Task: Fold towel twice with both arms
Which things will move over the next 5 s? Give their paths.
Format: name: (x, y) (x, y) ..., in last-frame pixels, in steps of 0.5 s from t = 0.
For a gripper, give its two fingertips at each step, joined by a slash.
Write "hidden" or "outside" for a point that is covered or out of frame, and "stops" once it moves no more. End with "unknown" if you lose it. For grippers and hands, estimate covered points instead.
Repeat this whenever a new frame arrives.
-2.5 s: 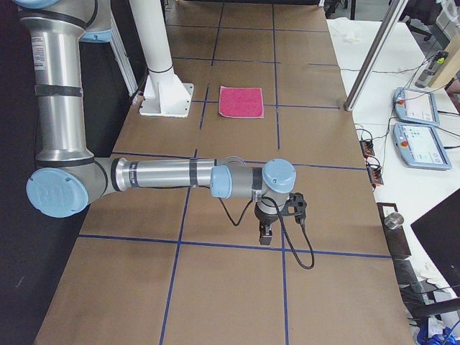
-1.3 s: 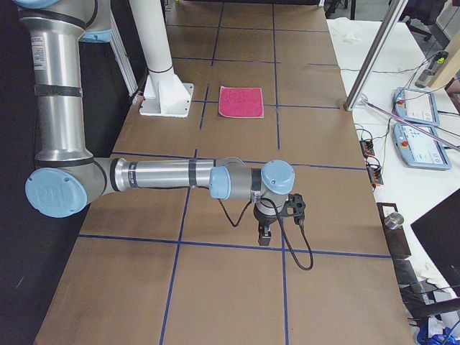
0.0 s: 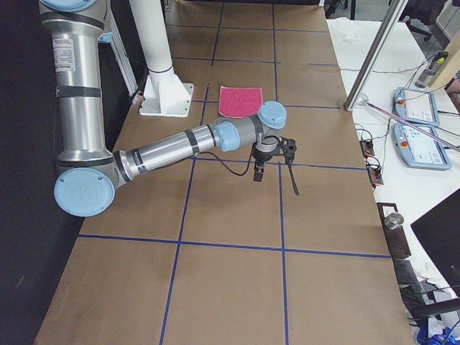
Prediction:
robot's left gripper: outside outside/(258, 1) outside/(259, 3) (262, 3)/(260, 8) (257, 23)/(257, 28) (247, 47)/(250, 53) (237, 63)/(240, 69) (224, 76)/(229, 83) (217, 83)/(222, 90) (219, 86)/(223, 91) (221, 89)/(221, 89)
robot's right gripper: (259, 160)/(257, 180) (256, 132)/(251, 150) (243, 111)/(237, 125) (231, 104)/(223, 116) (228, 108)/(220, 119) (225, 110)/(219, 118) (222, 113)/(219, 116) (222, 112)/(222, 113) stops

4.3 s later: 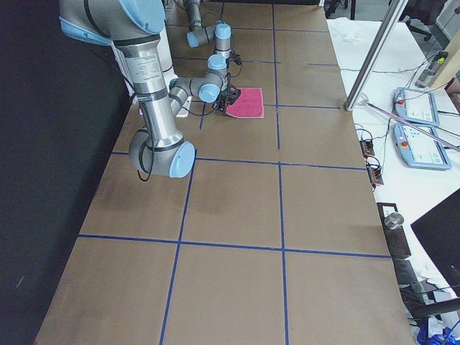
robot's left gripper: (218, 85)/(222, 91) (221, 89)/(222, 90) (221, 89)/(221, 89) (220, 87)/(220, 87) (228, 84)/(229, 84) (242, 81)/(242, 81) (245, 83)/(245, 83) (248, 85)/(248, 85) (252, 85)/(255, 87) (250, 82)/(256, 86) (242, 86)/(248, 89)
robot's right gripper: (222, 111)/(222, 111) (222, 111)/(222, 111) (221, 110)/(221, 110) (218, 109)/(218, 109) (222, 108)/(222, 108) (239, 110)/(239, 110) (250, 112)/(250, 112) (251, 113)/(250, 114) (254, 111)/(251, 114) (258, 106)/(251, 112) (262, 104)/(254, 111)

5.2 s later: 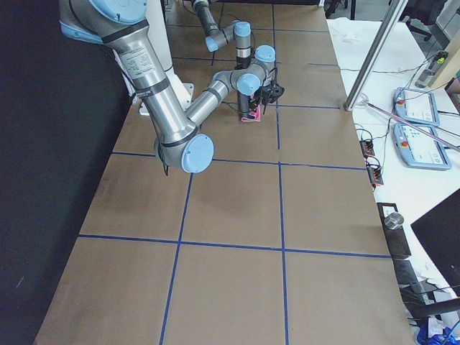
robot's left gripper: (240, 87)/(246, 90) (238, 87)/(244, 91) (235, 89)/(241, 93) (236, 91)/(238, 93) (242, 85)/(242, 85) (243, 83)/(243, 83) (248, 89)/(248, 89) (247, 100)/(248, 100) (244, 113)/(245, 114) (242, 103)/(245, 107) (248, 76)/(252, 79)
robot's right gripper: (262, 104)/(254, 112) (263, 102)/(254, 111) (264, 101)/(253, 111) (264, 100)/(252, 111) (264, 101)/(252, 111) (262, 102)/(251, 112) (262, 106)/(250, 118) (262, 113)/(250, 124) (261, 113)/(249, 125) (261, 113)/(250, 125) (268, 122)/(258, 136)

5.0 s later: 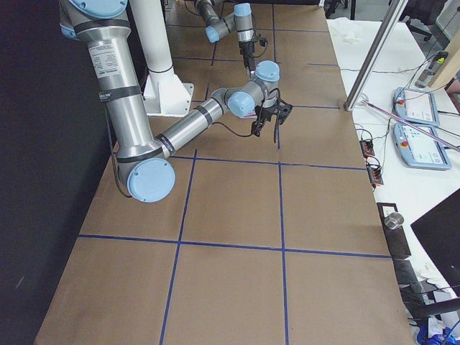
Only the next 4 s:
robot's left gripper: (248, 76)/(252, 79) (260, 47)/(260, 51) (267, 19)/(264, 25) outside/(262, 2) outside outside/(249, 1) stops
robot's right gripper: (268, 122)/(258, 136) (270, 151)/(263, 169) (269, 190)/(267, 211) (263, 208)/(264, 233) (255, 214)/(256, 238) (253, 214)/(254, 239) (253, 213)/(254, 238) (252, 211)/(252, 236) (250, 211)/(250, 236)

